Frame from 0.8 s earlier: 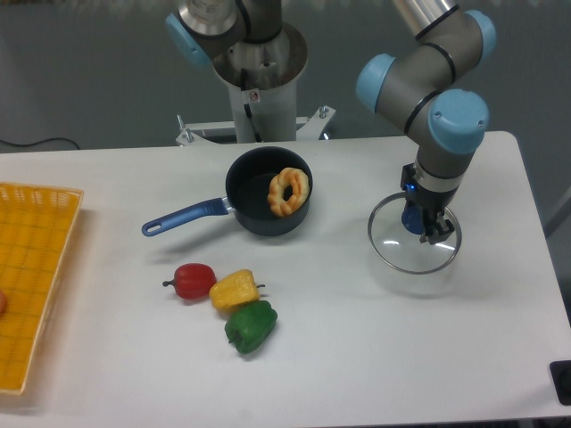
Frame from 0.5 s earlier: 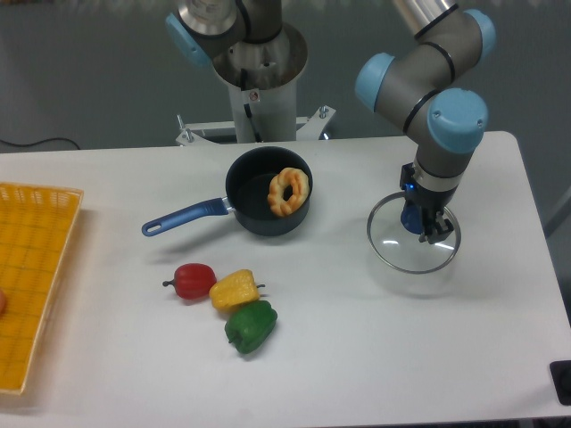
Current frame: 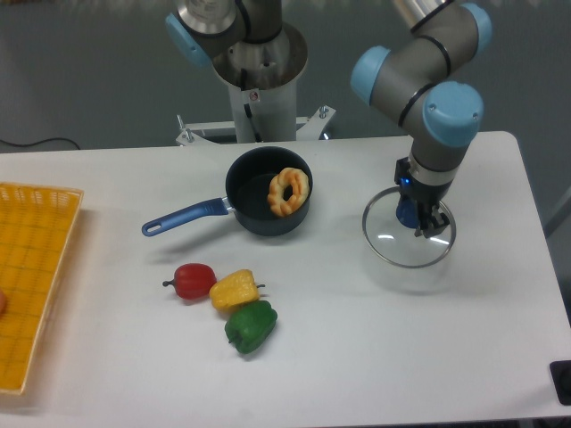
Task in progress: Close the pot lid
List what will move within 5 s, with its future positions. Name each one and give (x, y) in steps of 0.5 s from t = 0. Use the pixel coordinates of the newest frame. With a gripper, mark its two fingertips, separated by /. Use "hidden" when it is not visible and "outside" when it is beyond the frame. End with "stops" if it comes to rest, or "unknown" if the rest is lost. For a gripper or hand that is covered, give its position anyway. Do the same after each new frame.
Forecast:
glass pot lid with blue knob: (409, 226) (387, 207) (354, 195) (327, 187) (305, 181) (289, 180) (278, 180) (277, 182) (272, 181) stops
gripper: (420, 233)/(405, 207) (399, 211)/(384, 186) (362, 197)/(347, 172) (336, 189)/(321, 165) (311, 184)/(297, 161) (297, 179)/(283, 156) (286, 184)/(271, 162) (286, 185)/(271, 163) (281, 183)/(267, 161) stops

